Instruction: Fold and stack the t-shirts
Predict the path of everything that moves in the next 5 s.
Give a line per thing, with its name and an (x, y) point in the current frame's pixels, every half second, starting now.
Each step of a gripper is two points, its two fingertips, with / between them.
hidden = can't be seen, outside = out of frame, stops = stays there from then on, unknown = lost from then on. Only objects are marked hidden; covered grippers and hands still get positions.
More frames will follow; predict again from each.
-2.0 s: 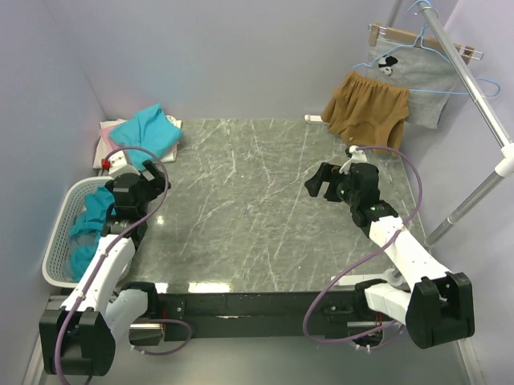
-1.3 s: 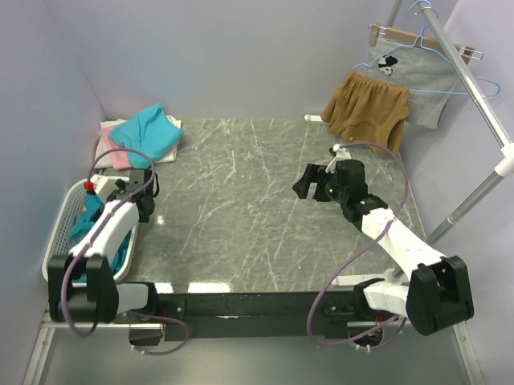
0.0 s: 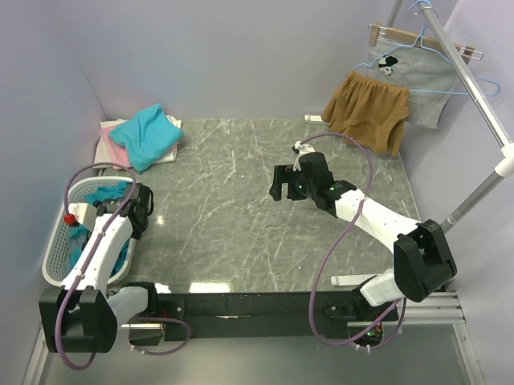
teal t-shirt: (97, 230) (102, 225) (134, 196) (173, 172) (228, 204) (250, 218) (249, 217) (249, 215) (252, 203) (255, 202) (270, 201)
robot's left gripper: (101, 252)/(107, 225) (114, 215)/(114, 215) (140, 126)/(140, 126) (199, 112)/(199, 112) (246, 200)/(268, 205) (190, 167)/(214, 159) (190, 194)/(213, 187) (207, 198)/(207, 198) (193, 167)/(193, 167) (184, 173)/(184, 173) (196, 189)/(196, 189)
robot's right gripper: (271, 191)/(294, 189) (278, 187)/(301, 185) (290, 182)/(315, 183) (300, 179)/(325, 182) (300, 180)/(324, 185) (274, 194)/(296, 195) (251, 201)/(273, 196) (264, 198)/(264, 198) (305, 164)/(305, 164) (330, 164)/(330, 164) (312, 167)/(312, 167)

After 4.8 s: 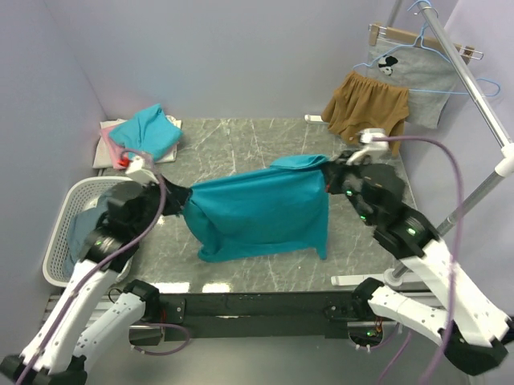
teal t-shirt: (263, 211) (287, 181) (281, 190) (245, 223) (256, 223) (271, 218) (272, 217) (272, 215) (271, 198) (268, 205) (270, 218)
robot's left gripper: (190, 189)/(190, 189) (225, 143)/(225, 143) (238, 165)/(238, 165) (173, 177)/(196, 167) (174, 187)/(197, 177) (184, 187)/(206, 178) (203, 185)/(224, 179) (218, 194)/(218, 194) (231, 225)/(231, 225) (247, 252)/(257, 254) (212, 207)/(237, 204)
robot's right gripper: (321, 162)/(321, 162) (341, 135)/(341, 135) (271, 149)/(271, 149) (231, 271)/(231, 271) (286, 205)/(286, 205) (311, 215)/(311, 215) (309, 220)/(309, 220) (306, 213)/(306, 213) (270, 144)/(270, 144) (251, 146)/(251, 146) (305, 198)/(329, 199)

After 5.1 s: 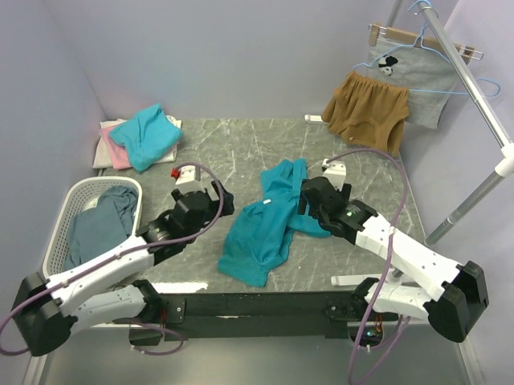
teal t-shirt: (271, 222) (271, 222) (271, 223) (252, 199) (273, 228) (275, 231) (275, 231) (275, 231) (275, 230) (277, 230) (277, 226)
robot's left gripper: (205, 200)/(232, 195) (207, 191)/(232, 185) (212, 184)/(237, 178) (188, 180)/(212, 169) (188, 180)/(212, 170) (211, 176)/(233, 170) (223, 179)/(244, 173) (222, 182)/(243, 177) (212, 181)/(235, 176) (214, 210)/(236, 206) (214, 214)/(237, 210)
robot's right gripper: (305, 202)/(331, 205) (268, 212)/(292, 211) (279, 209)/(279, 209) (248, 169)/(248, 169) (304, 213)/(331, 211) (288, 202)/(315, 200) (267, 190)/(291, 187) (284, 191)/(284, 191) (283, 188)/(305, 186) (263, 223)/(282, 217) (278, 219)/(278, 219)

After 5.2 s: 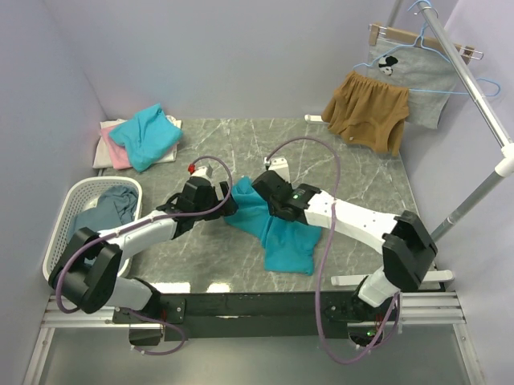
teal t-shirt: (276, 225) (276, 226) (276, 224) (277, 220) (280, 216) (284, 211) (286, 207) (270, 209) (268, 226) (265, 234) (263, 231)
robot's left gripper: (214, 211)/(237, 206) (215, 212)/(238, 207) (215, 212)/(238, 207) (227, 217)/(250, 216) (243, 236)/(266, 239) (231, 228)/(256, 226) (242, 222)/(242, 222) (209, 192)/(209, 192) (161, 185)/(163, 184) (200, 198)/(200, 198) (189, 176)/(212, 167)
robot's right gripper: (279, 205)/(280, 204) (274, 214)/(282, 211) (281, 212)/(281, 212) (315, 172)/(315, 172) (335, 161)/(335, 161) (335, 158)/(335, 158) (337, 156)/(337, 156) (352, 167)/(352, 167) (360, 174)/(360, 174) (314, 167)/(314, 167) (318, 152)/(334, 156)

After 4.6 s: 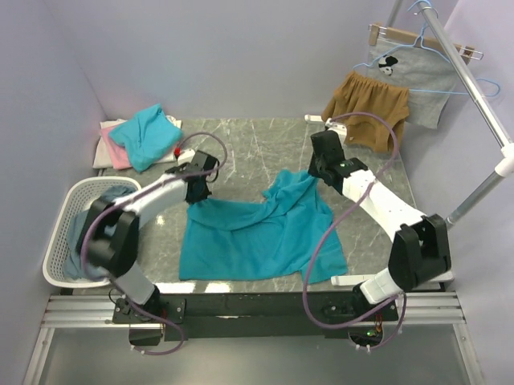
teal t-shirt: (263, 234) (263, 230) (263, 230) (263, 230) (263, 229) (263, 229) (263, 229) (263, 229) (257, 209) (254, 198) (256, 204)
robot's left gripper: (197, 197)/(198, 197) (189, 181)/(212, 172) (190, 219)/(210, 205) (192, 213)/(205, 195) (190, 192)/(190, 192) (191, 186)/(191, 186) (192, 188)/(192, 188) (192, 187)/(192, 187) (191, 167)/(191, 167) (186, 149)/(186, 149) (189, 154)/(189, 154)
robot's right gripper: (317, 167)/(317, 167) (317, 153)/(332, 158) (314, 160)/(330, 164) (315, 162)/(330, 166) (313, 167)/(327, 169) (289, 156)/(302, 156) (283, 171)/(294, 169) (284, 171)/(284, 171) (295, 165)/(295, 165) (314, 114)/(314, 114) (311, 127)/(311, 127)

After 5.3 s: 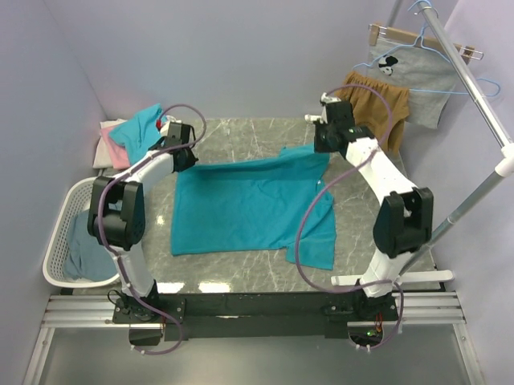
teal t-shirt: (255, 208) (255, 214) (255, 214) (255, 214) (254, 214) (253, 213) (250, 213) (250, 213) (252, 215) (257, 219) (259, 220)
robot's left gripper: (189, 164)/(189, 164) (183, 192)/(191, 188) (181, 175)/(198, 164) (190, 181)/(206, 171) (190, 181)/(206, 171) (188, 178)/(194, 174) (176, 182)/(185, 175) (176, 183)/(185, 175) (175, 185)/(184, 178) (172, 187)/(182, 180) (176, 186)/(186, 179)
robot's right gripper: (317, 147)/(317, 147) (318, 186)/(327, 187) (313, 167)/(330, 170) (322, 172)/(338, 175) (327, 171)/(337, 174) (337, 177)/(337, 177) (337, 163)/(346, 170) (324, 193)/(332, 197) (327, 201)/(327, 201) (349, 215)/(349, 215) (344, 188)/(353, 192)

